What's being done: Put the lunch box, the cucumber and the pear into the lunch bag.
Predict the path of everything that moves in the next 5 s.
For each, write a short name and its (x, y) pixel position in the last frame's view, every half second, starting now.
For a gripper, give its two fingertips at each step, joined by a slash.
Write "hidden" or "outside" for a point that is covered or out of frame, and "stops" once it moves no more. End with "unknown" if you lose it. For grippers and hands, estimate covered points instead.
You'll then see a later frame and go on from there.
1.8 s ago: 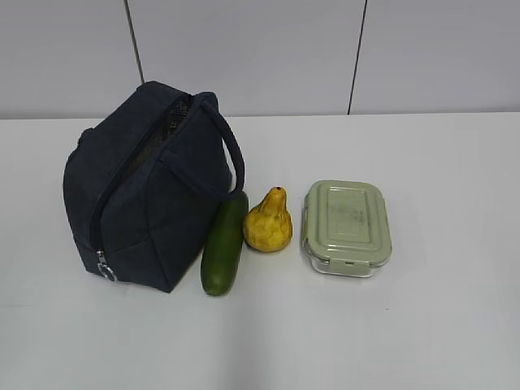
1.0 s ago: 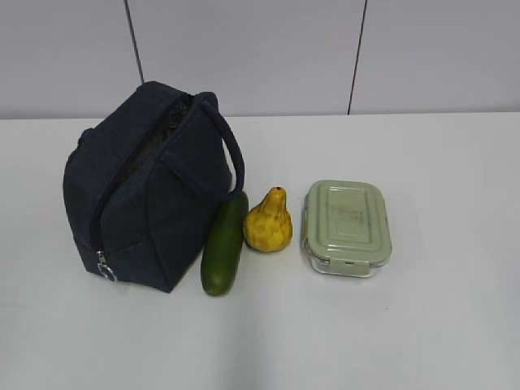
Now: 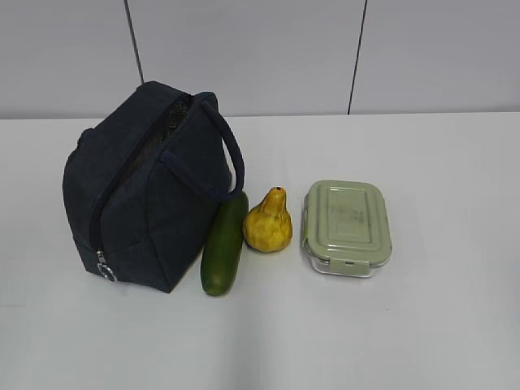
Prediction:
robot's left gripper: outside outside outside (55, 82)/(72, 80) (49, 100)/(61, 92) (50, 110)/(63, 104) (60, 117)/(73, 113) stops
robot's right gripper: outside outside (511, 210)/outside (414, 184)/(429, 185) (403, 195)/(415, 201) (383, 204)/(410, 216) (368, 203)/(394, 216) (363, 218)/(388, 230) (359, 214)/(383, 226) (363, 215)/(378, 223) (363, 215)/(378, 222)

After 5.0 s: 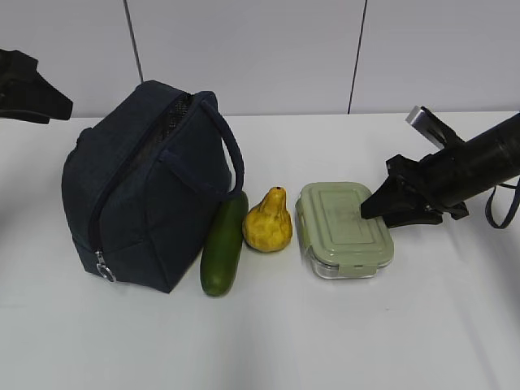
green-lidded lunch box: (344, 230) (343, 230) (339, 228) (333, 231) (332, 233) (332, 234) (332, 234) (331, 236) (331, 228) (331, 217) (331, 215)
yellow pear: (268, 223) (268, 223) (267, 223) (264, 222) (262, 222) (262, 222) (262, 223) (257, 227) (259, 226) stops
green cucumber: (224, 244) (224, 244) (224, 244) (218, 244) stops
robot's left gripper: (60, 116)/(73, 112) (58, 116)/(76, 111) (93, 119)/(111, 114) (105, 131)/(126, 125) (103, 120)/(124, 115) (103, 111)/(124, 106) (103, 111)/(124, 106) (103, 111)/(124, 106) (103, 111)/(124, 106) (103, 111)/(124, 106) (98, 136)/(119, 131)
robot's right gripper: (363, 215)/(378, 222) (363, 215)/(377, 222) (364, 215)/(376, 222) (364, 218)/(370, 221) (361, 228)/(383, 238) (351, 221)/(372, 233) (348, 228)/(365, 238) (349, 227)/(362, 235) (349, 227)/(361, 235) (349, 206)/(361, 214) (348, 205)/(360, 213)

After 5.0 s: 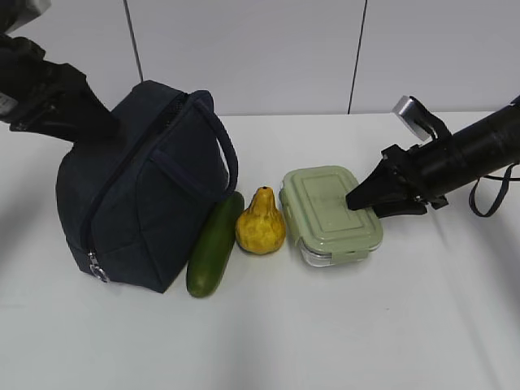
navy lunch bag: (142, 188) (145, 190) (143, 188) (141, 183) (139, 176) (136, 169) (127, 162) (132, 170) (133, 177) (132, 180) (125, 194)
green-lidded lunch box: (331, 215) (322, 176) (293, 130) (261, 113) (225, 112) (192, 112) (216, 137) (189, 148) (168, 158) (165, 169) (161, 186)
robot's left gripper: (98, 140)/(118, 135) (102, 150)/(104, 149) (102, 139)/(103, 139) (106, 141)/(107, 140) (118, 109)/(119, 108) (121, 103)/(123, 103) (129, 102)/(130, 102) (163, 109)/(165, 109) (163, 111)/(165, 110) (164, 111)/(165, 111) (158, 124)/(159, 124)
robot's right gripper: (348, 205)/(360, 212) (341, 168)/(352, 177) (317, 112)/(326, 123) (280, 82)/(288, 97) (217, 41)/(228, 58) (219, 102)/(233, 111) (238, 125)/(254, 133) (206, 122)/(223, 131) (176, 141)/(195, 148) (173, 150)/(194, 158) (161, 162)/(184, 168)

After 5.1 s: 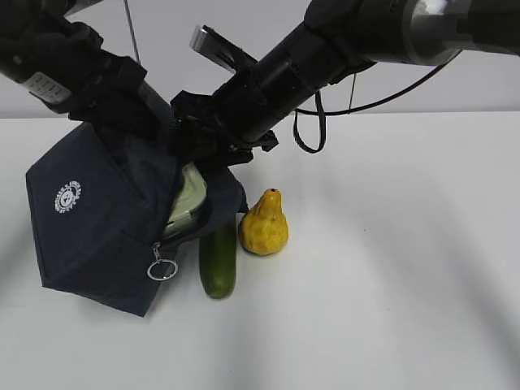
navy lunch bag: (123, 198) (122, 211) (122, 211) (121, 211) (120, 211) (120, 210) (121, 201) (121, 192) (118, 187) (111, 191) (107, 192)
green-lidded lunch box: (159, 191) (155, 211) (140, 220) (131, 226) (130, 225) (130, 225) hidden hidden hidden hidden hidden
robot's left gripper: (157, 134)/(158, 133) (153, 149)/(154, 149) (153, 151)/(155, 151) (143, 147)/(144, 147) (140, 147)/(141, 147) (140, 146)/(141, 146) (138, 144)/(139, 144) (99, 136)/(100, 136) (82, 145)/(83, 145) (60, 159)/(61, 159) (58, 152)/(59, 152)
robot's right gripper: (164, 164)/(186, 169) (162, 189)/(183, 194) (151, 182)/(182, 189) (168, 167)/(202, 169) (199, 190)/(229, 187) (197, 204)/(211, 204) (192, 183)/(193, 183) (185, 161)/(185, 161) (175, 142)/(175, 142) (165, 142)/(172, 143) (148, 115)/(183, 118)

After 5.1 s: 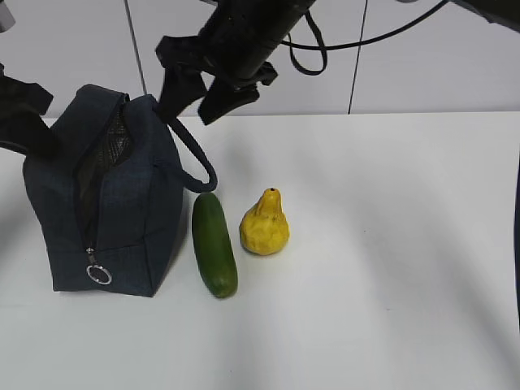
yellow pear: (264, 226) (264, 226) (264, 226) (264, 226) (264, 226) (262, 218) (254, 180) (180, 61) (139, 92) (122, 132) (115, 158)
robot's left gripper: (58, 152)/(59, 152) (56, 139)/(58, 139) stops
robot's right gripper: (167, 118)/(202, 120) (227, 146)/(262, 141) (249, 191)/(282, 183) (246, 204)/(279, 196) (250, 203)/(275, 197) (254, 202)/(270, 198) (245, 156)/(262, 153) (176, 23)/(197, 27) (129, 80)/(149, 83) (113, 94)/(132, 96) (110, 131)/(143, 128)

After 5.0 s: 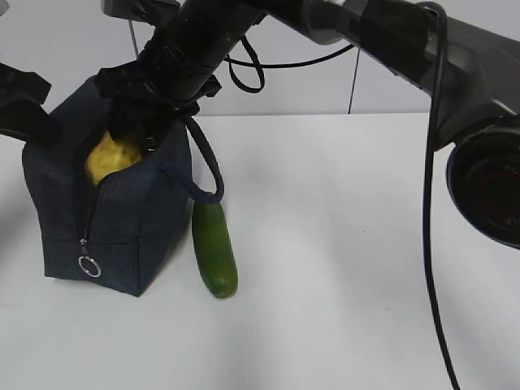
green cucumber: (214, 245) (214, 245) (214, 245) (214, 245) (214, 245) (214, 245) (214, 246) (210, 247) (230, 209) (225, 120) (154, 67)
robot's right gripper: (112, 132)/(142, 129) (125, 101)/(171, 95) (184, 114)/(225, 106) (238, 185)/(277, 168) (220, 240)/(255, 227) (192, 252)/(230, 240) (191, 266)/(229, 253) (185, 285)/(223, 272) (235, 266)/(260, 254) (219, 148)/(248, 142) (97, 88)/(134, 99)

